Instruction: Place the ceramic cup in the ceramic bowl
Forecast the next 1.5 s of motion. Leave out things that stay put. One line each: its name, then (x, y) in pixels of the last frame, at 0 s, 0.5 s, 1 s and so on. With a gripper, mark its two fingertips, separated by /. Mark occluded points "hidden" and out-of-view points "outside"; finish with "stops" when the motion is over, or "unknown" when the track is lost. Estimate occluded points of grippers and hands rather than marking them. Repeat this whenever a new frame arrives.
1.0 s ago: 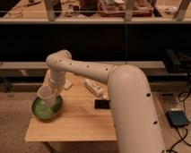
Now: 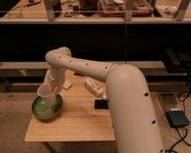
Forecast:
white ceramic cup: (47, 95) (46, 96) (49, 100) (49, 101)
robot's right gripper: (58, 93)/(50, 94) (58, 95)/(48, 97) (63, 93)/(42, 97) (63, 94)/(43, 97)

